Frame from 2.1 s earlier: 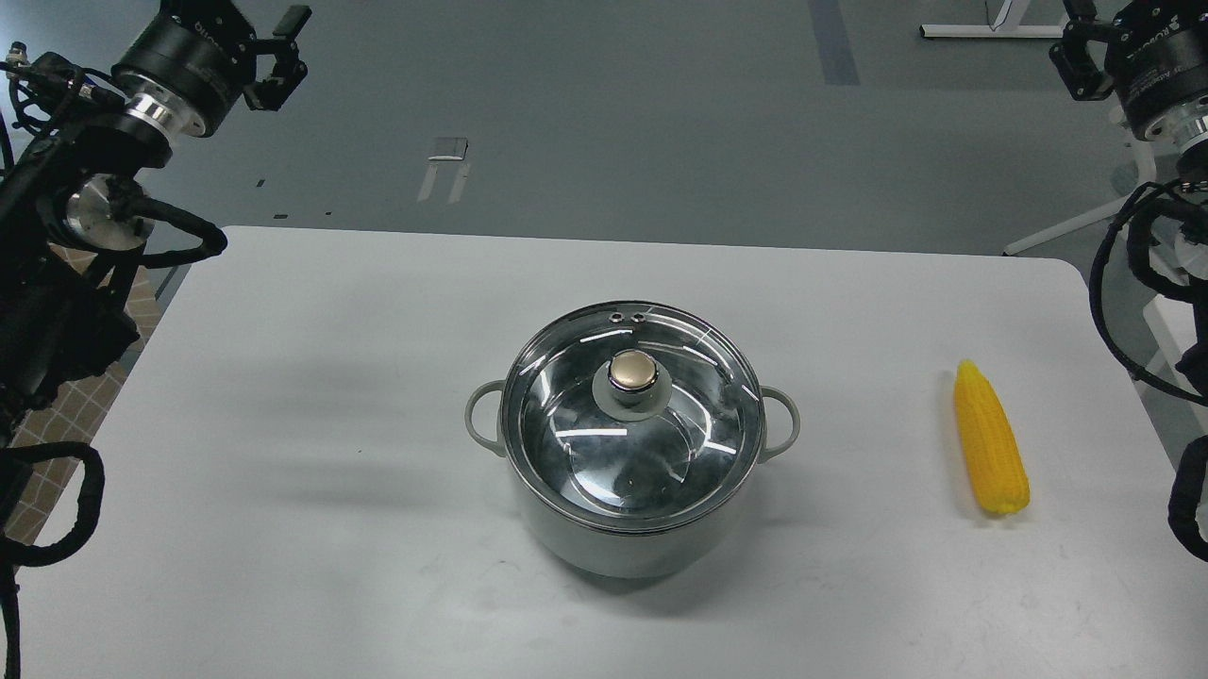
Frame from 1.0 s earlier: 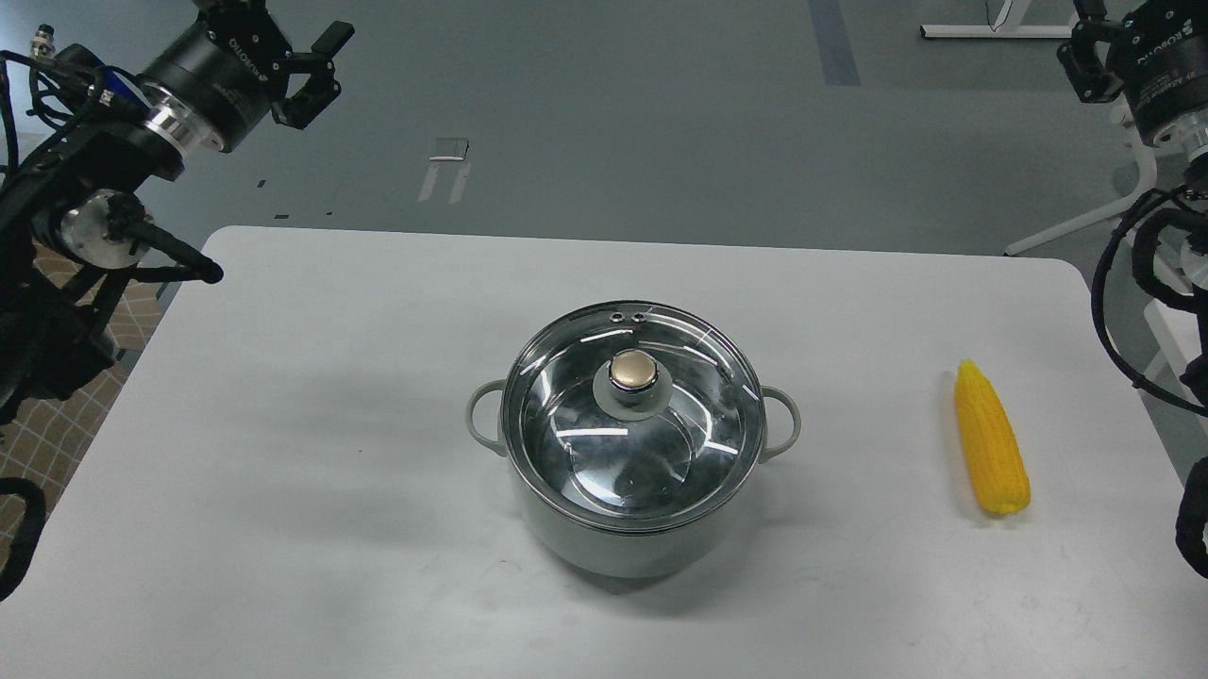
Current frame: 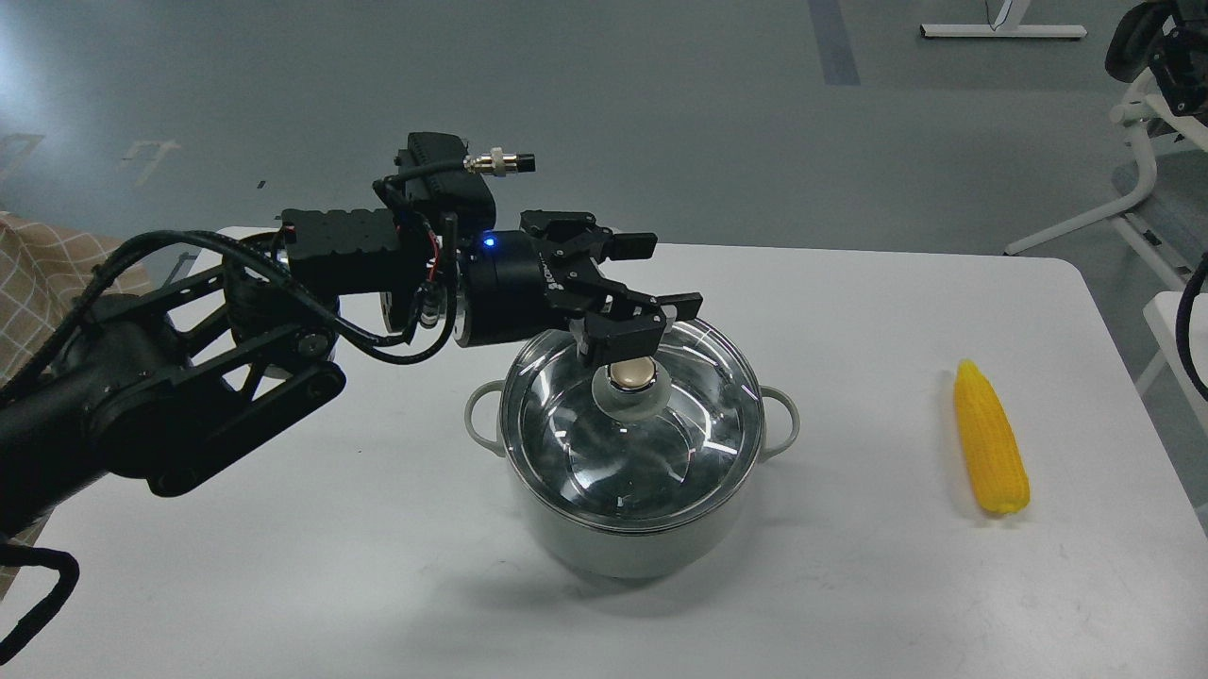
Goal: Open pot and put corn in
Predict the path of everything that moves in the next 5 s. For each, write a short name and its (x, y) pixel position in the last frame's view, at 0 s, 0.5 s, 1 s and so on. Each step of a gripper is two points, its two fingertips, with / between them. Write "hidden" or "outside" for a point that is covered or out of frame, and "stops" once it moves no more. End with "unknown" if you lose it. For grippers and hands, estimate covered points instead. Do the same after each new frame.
glass pot lid with knob: (632, 413) (632, 413) (632, 413) (632, 413) (566, 353) (422, 276) (272, 345) (284, 412) (288, 414) stops
robot's left gripper: (693, 298)/(651, 246) (672, 393)/(640, 339) (658, 391)/(627, 342) (657, 384)/(646, 367) (650, 341)/(639, 325) (411, 223)/(397, 212) (270, 306)/(255, 300) (288, 373)/(267, 366) (293, 375)/(267, 368) (303, 388)/(258, 376) (268, 284)/(211, 288)
robot's right gripper: outside outside outside outside outside outside outside outside/(1173, 9) outside/(1170, 12) outside/(1171, 18) outside/(1190, 37)

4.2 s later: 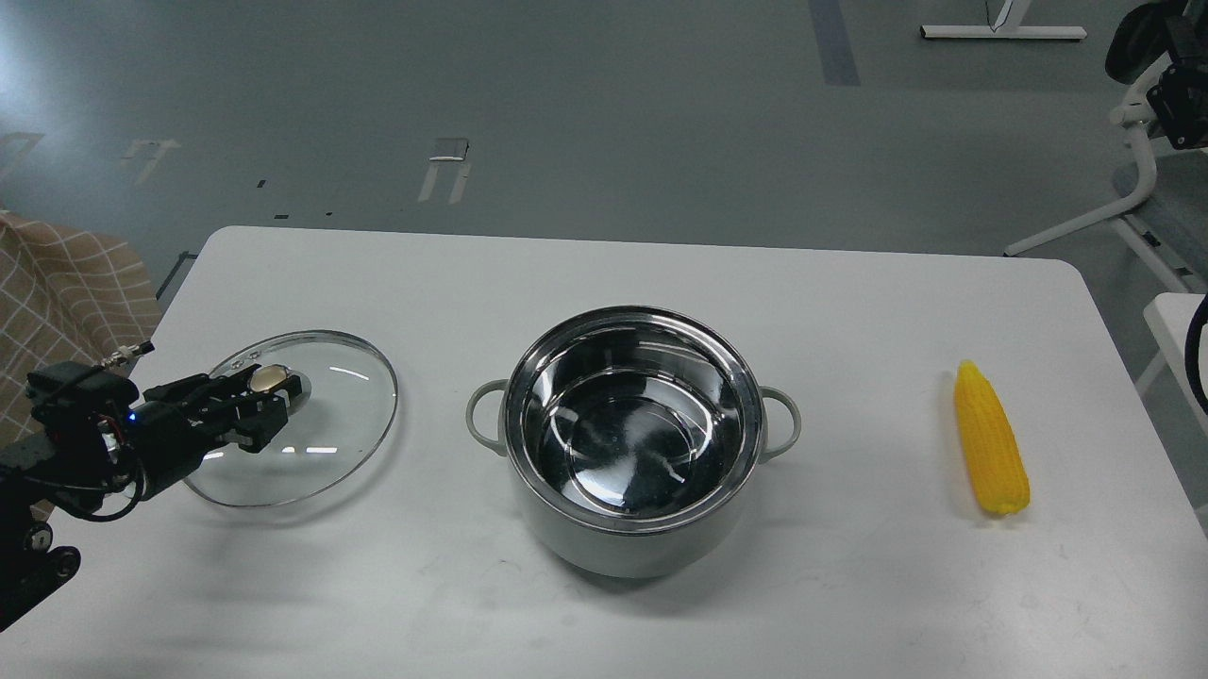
yellow corn cob: (991, 439) (991, 439) (991, 439) (991, 439) (991, 439) (991, 439) (999, 444) (1032, 337) (879, 263) (712, 335) (653, 406)
robot's left gripper: (295, 380)/(269, 373) (302, 390)/(254, 378) (219, 112)/(175, 141) outside outside outside outside outside outside outside outside
robot's right gripper: outside/(1172, 20) outside/(1172, 24) outside (1088, 197)/(1146, 215) (996, 388)/(1065, 385) (954, 411)/(1022, 413) (959, 439)/(1001, 437) (1027, 366)/(1027, 366) (864, 209)/(864, 209) (622, 351)/(636, 339) (611, 396)/(658, 351)

